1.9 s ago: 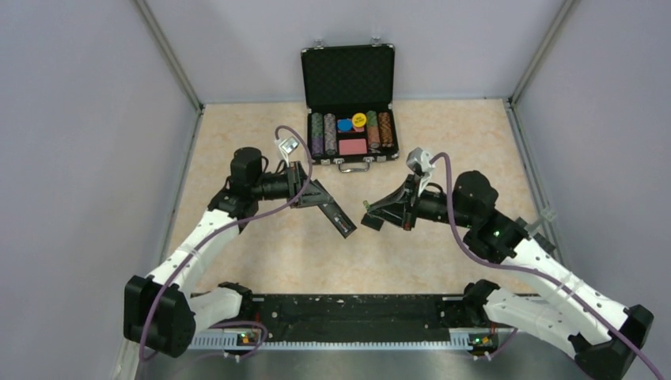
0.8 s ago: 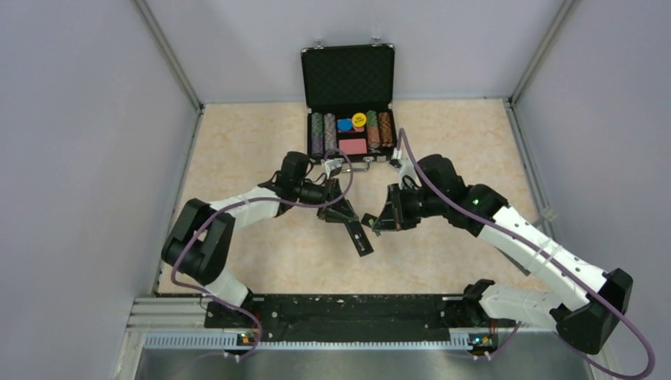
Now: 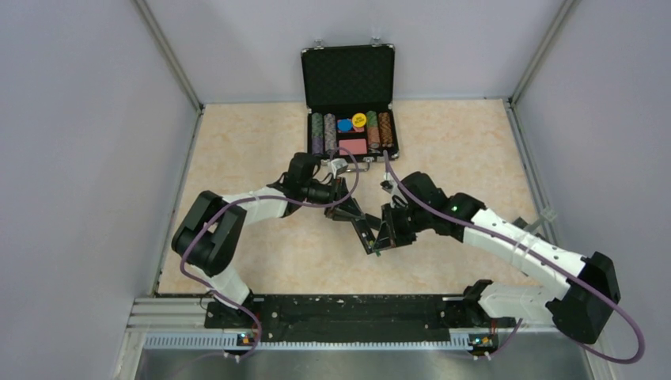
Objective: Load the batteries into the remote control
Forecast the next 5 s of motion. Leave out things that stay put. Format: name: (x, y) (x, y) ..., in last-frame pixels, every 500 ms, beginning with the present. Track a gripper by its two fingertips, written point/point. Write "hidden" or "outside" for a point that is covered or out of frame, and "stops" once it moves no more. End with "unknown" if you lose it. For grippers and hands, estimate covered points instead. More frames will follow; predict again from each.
green battery: (375, 249) (373, 250) (372, 249) (371, 248) (373, 250) (373, 250) (376, 245) (379, 239) stops
robot's right gripper: (375, 248)/(375, 248) (374, 249)/(375, 249) (374, 249)/(375, 249) (373, 246)/(374, 246) (372, 244)/(379, 243) (376, 240)/(385, 238) (379, 251)/(389, 248) (384, 243)/(394, 241) (387, 240)/(394, 241) stops

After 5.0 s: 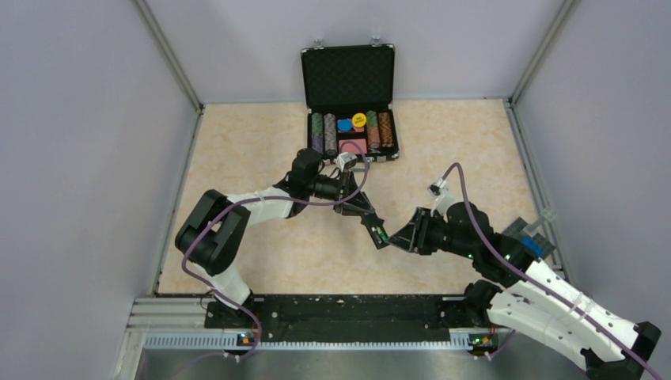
robot's right gripper: (389, 239)/(394, 239) (387, 238)/(393, 238) (387, 236)/(393, 236) (388, 233)/(395, 234) (387, 238)/(396, 238) (386, 244)/(392, 244) (386, 244)/(392, 243) (386, 244)/(392, 244) (384, 246)/(388, 246) stops

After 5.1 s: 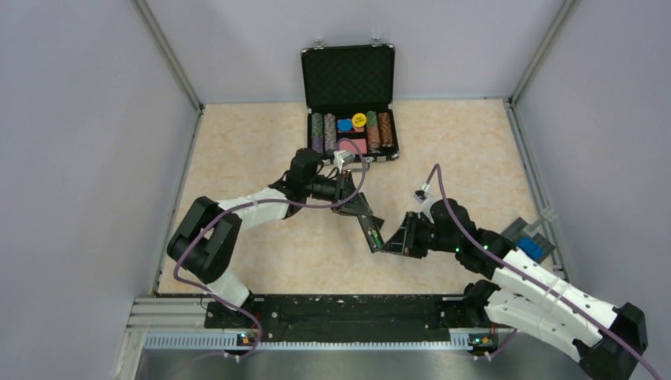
robot's right gripper: (381, 247)/(384, 248) (380, 247)/(382, 248) (377, 249)/(378, 251) (378, 251)/(380, 254) (379, 251)/(380, 254) (380, 250)/(380, 253) (384, 249)/(384, 253) (387, 234)/(393, 244) (393, 218)/(400, 215) (390, 234)/(395, 227) (389, 234)/(393, 229)

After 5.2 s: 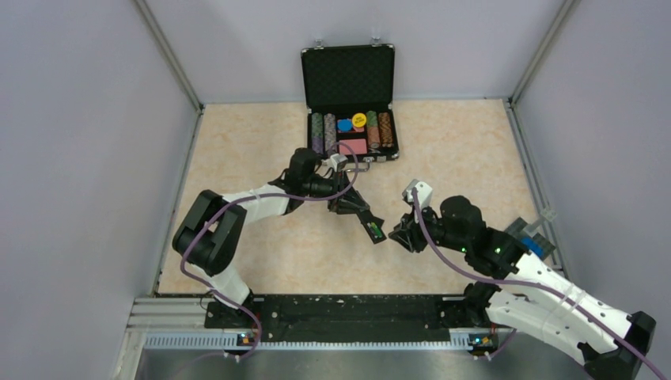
robot's right gripper: (389, 234)/(393, 228) (388, 235)/(392, 229) (388, 234)/(392, 229) (388, 233)/(392, 228) (388, 233)/(392, 228) (388, 230)/(391, 227) (388, 229)/(390, 228) (389, 227)/(390, 227) (387, 228)/(388, 228) (377, 219)/(377, 219) (382, 219)/(393, 216)

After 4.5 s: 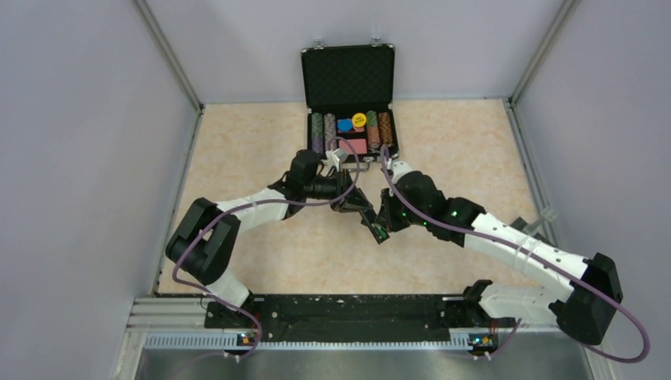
black remote control: (368, 215) (367, 223) (364, 226) (360, 227) (358, 226) (356, 223) (344, 219) (315, 214) (300, 213) stops
green battery: (381, 231) (378, 240) (374, 244) (369, 245) (366, 244) (365, 240) (355, 235) (328, 225) (313, 221) stops
robot's left gripper: (372, 209)/(374, 207) (371, 214)/(374, 213) (369, 219)/(371, 218) (367, 219)/(368, 219) (367, 218)/(368, 218) (364, 212)/(365, 211) (346, 208)/(348, 207) (313, 208)/(315, 205) (296, 205)/(297, 202) stops
robot's right gripper: (377, 219)/(378, 219) (381, 219)/(391, 216) (376, 236)/(389, 227) (368, 250)/(372, 244) (366, 250)/(370, 244) (366, 241)/(376, 232) (366, 225)/(380, 219) (370, 222)/(383, 211) (375, 227)/(384, 214) (371, 224)/(381, 209) (367, 217)/(373, 207)

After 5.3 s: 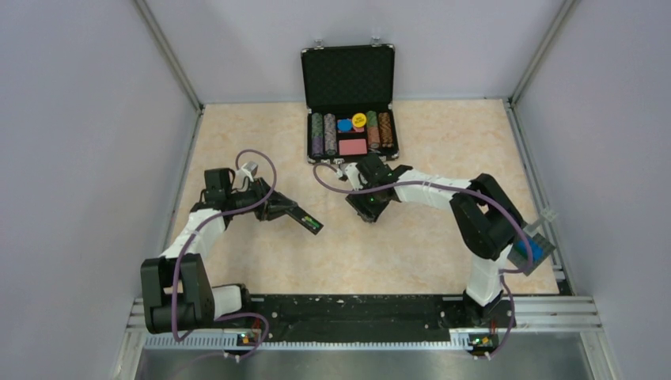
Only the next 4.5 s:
black remote control: (299, 213) (302, 215) (308, 218) (315, 219) (322, 220) (327, 220) stops
black battery cover: (366, 215) (364, 218) (357, 220) (352, 224) (348, 229) (345, 233) stops
robot's left gripper: (296, 207)/(297, 204) (296, 209)/(297, 206) (303, 211)/(304, 208) (321, 202)/(323, 201) (321, 205)/(323, 204) (322, 208)/(325, 207) stops
robot's right gripper: (365, 219)/(375, 207) (371, 220)/(378, 212) (370, 227)/(376, 220) (353, 233)/(360, 224) (349, 236)/(356, 227) (342, 239)/(350, 230) (340, 237)/(347, 229) stops

